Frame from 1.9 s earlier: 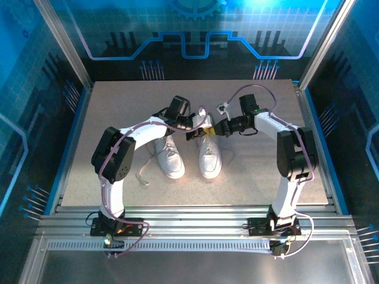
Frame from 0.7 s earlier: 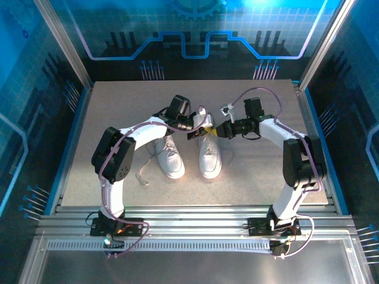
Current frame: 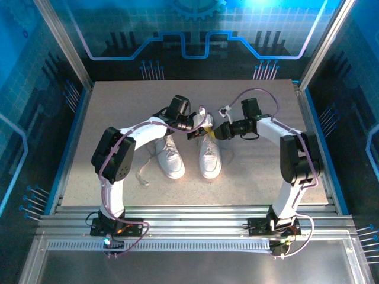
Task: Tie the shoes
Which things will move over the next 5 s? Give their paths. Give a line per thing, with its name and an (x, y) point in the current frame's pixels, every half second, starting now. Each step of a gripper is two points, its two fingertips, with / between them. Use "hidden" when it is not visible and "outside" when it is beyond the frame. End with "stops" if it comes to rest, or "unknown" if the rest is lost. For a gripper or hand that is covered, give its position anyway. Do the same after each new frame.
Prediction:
robot's left gripper: (210, 131)/(210, 131) (210, 131)/(210, 131) (210, 131)/(210, 131) (210, 131)/(210, 131) (210, 131)/(210, 131) (205, 128)/(206, 136) (195, 126)/(197, 135) (200, 134)/(201, 142) (200, 139)/(200, 139) (201, 141)/(201, 141) (215, 143)/(215, 143)
robot's right gripper: (211, 134)/(213, 133) (213, 133)/(213, 133) (214, 132)/(214, 132) (215, 131)/(215, 131) (217, 130)/(217, 130) (216, 131)/(216, 131) (216, 131)/(216, 131) (217, 131)/(217, 131) (216, 129)/(216, 129) (212, 121)/(212, 121) (206, 119)/(206, 119)

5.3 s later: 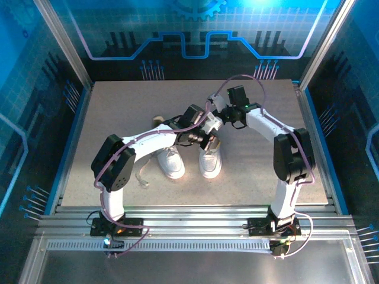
white shoelace: (214, 144) (214, 141) (213, 141) (213, 141) (213, 142) (213, 141) (212, 139) (211, 138) (210, 138) stops
robot's left gripper: (219, 144)/(219, 144) (209, 132)/(214, 136) (191, 117)/(197, 119) (212, 116)/(219, 119) (210, 125)/(216, 127) (213, 125)/(213, 125) (209, 117)/(209, 117) (199, 119)/(199, 119) (188, 129)/(188, 129) (186, 132)/(186, 132) (182, 132)/(182, 132)
robot's right gripper: (207, 119)/(207, 119) (200, 121)/(204, 117) (213, 127)/(221, 122) (227, 152)/(237, 150) (226, 153)/(236, 153) (224, 149)/(233, 149) (227, 144)/(227, 144) (233, 138)/(233, 138) (234, 134)/(234, 134) (238, 129)/(238, 129) (238, 128)/(238, 128)

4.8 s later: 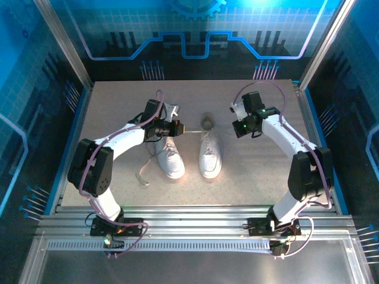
robot's left gripper: (183, 129)/(183, 129) (181, 133)/(182, 133) (179, 134)/(180, 134) (180, 131)/(180, 131) (180, 131)/(180, 131) (179, 136)/(179, 136) (182, 143)/(182, 143) (172, 138)/(172, 138) (170, 142)/(174, 143) (194, 145)/(196, 150) (193, 142)/(195, 150)
robot's right gripper: (238, 129)/(238, 129) (238, 127)/(238, 127) (237, 128)/(239, 126) (227, 130)/(236, 127) (217, 135)/(225, 136) (223, 133)/(223, 133) (243, 133)/(243, 133) (239, 126)/(239, 126) (233, 125)/(233, 125) (232, 127)/(232, 127) (233, 130)/(233, 130)

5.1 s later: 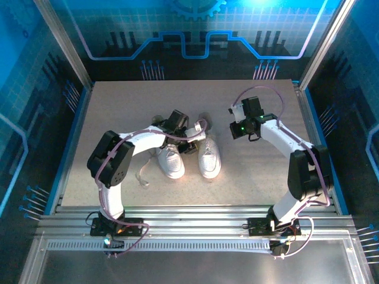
white sneaker: (208, 147) (208, 147) (208, 147) (209, 146) (209, 146) (209, 145) (209, 145) (214, 143) stops
robot's left gripper: (194, 141)/(196, 149) (193, 138)/(193, 139) (189, 135)/(189, 135) (187, 138)/(187, 138) (181, 144)/(181, 144) (180, 142)/(183, 146) (191, 134)/(195, 138) (204, 140)/(208, 143) (173, 117)/(180, 121) (137, 147)/(144, 145) (134, 162)/(142, 159)
robot's right gripper: (233, 129)/(233, 129) (234, 129)/(234, 129) (233, 130)/(240, 128) (208, 148)/(214, 145) (207, 148)/(209, 148) (212, 145)/(218, 144) (225, 133)/(232, 132) (231, 133)/(238, 132) (207, 134)/(215, 131) (180, 153)/(187, 150) (175, 161)/(181, 156)

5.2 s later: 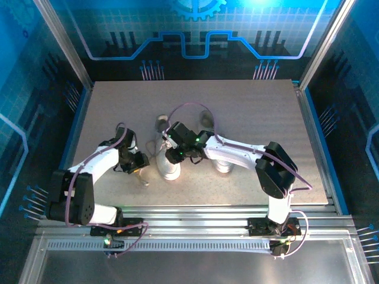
white shoelace: (153, 159) (152, 159) (147, 160) (146, 159) (144, 155) (145, 150) (148, 153) (151, 158) (153, 161) stops
robot's left gripper: (139, 169)/(147, 165) (138, 170)/(139, 170) (129, 161)/(130, 161) (128, 159)/(128, 159) (120, 153)/(120, 152) (121, 148)/(121, 147) (139, 162)/(141, 160) (131, 142)/(138, 139) (144, 141)/(151, 139) (144, 142)/(144, 142) (130, 129)/(130, 129)
robot's right gripper: (171, 156)/(177, 151) (163, 154)/(169, 147) (154, 157)/(158, 146) (144, 159)/(144, 147) (148, 145)/(148, 145) (158, 136)/(161, 130) (167, 148)/(174, 141) (178, 147)/(186, 141) (182, 150)/(189, 144) (183, 148)/(191, 142) (186, 144)/(194, 139)

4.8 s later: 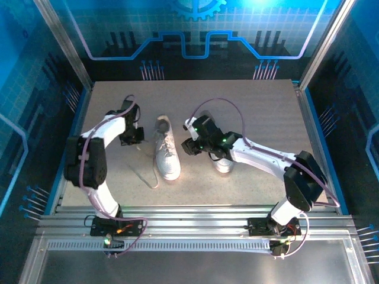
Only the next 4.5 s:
robot's left gripper: (137, 143)/(137, 143) (133, 129)/(133, 129) (127, 135)/(127, 135) (140, 151)/(140, 151) (134, 164)/(135, 164) (133, 156)/(139, 152) (146, 158)/(152, 155) (145, 150)/(152, 148) (157, 151)/(163, 150) (153, 148)/(161, 148)
robot's right gripper: (185, 144)/(193, 139) (185, 147)/(193, 142) (173, 155)/(180, 149) (166, 163)/(173, 156) (159, 160)/(165, 154) (159, 160)/(165, 154) (171, 166)/(176, 162) (168, 169)/(174, 164) (174, 169)/(181, 165) (184, 162)/(190, 157)

